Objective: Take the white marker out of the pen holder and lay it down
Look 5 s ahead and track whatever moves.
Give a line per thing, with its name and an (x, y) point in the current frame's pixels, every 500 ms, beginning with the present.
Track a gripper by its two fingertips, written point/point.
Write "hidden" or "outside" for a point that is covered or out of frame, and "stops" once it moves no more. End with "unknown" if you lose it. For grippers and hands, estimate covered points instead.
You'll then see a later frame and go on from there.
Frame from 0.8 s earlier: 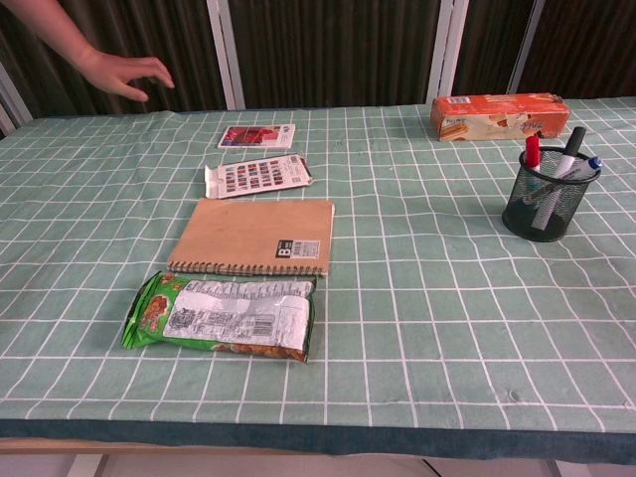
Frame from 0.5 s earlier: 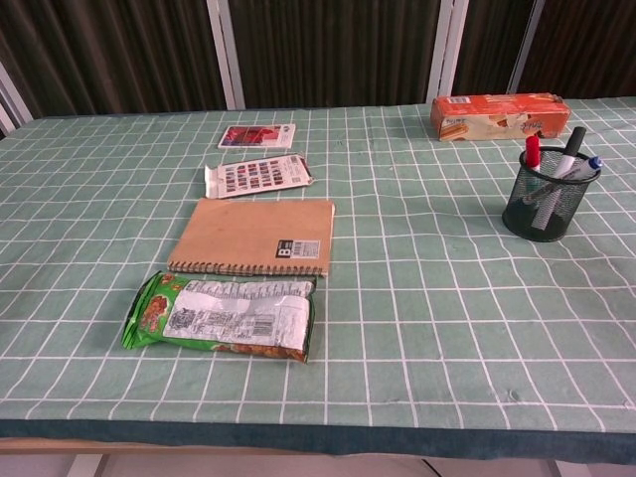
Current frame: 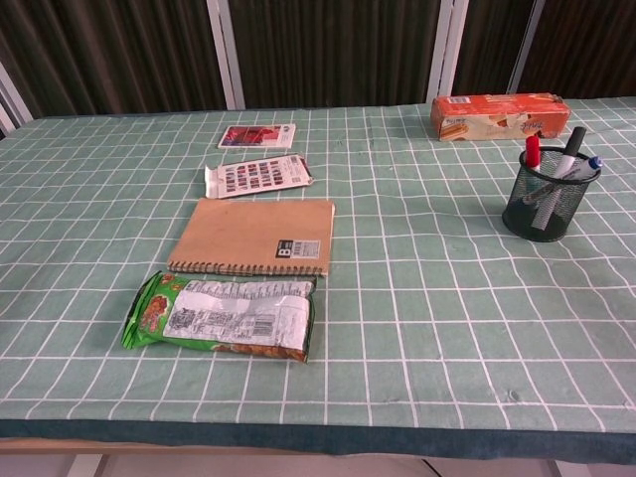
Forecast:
white marker with blue cap: (559, 184) (559, 184) (559, 184) (559, 184) (558, 183) (557, 170) (549, 148) (559, 187) (569, 223) (535, 244) (527, 253)
black robot gripper: outside outside (579, 147)/(585, 179) (571, 158)/(575, 180) (571, 164)/(571, 179) (566, 153)/(573, 162) (560, 122)/(568, 136) (567, 159)/(573, 174) (563, 199)/(568, 213) (519, 158)/(548, 221) outside

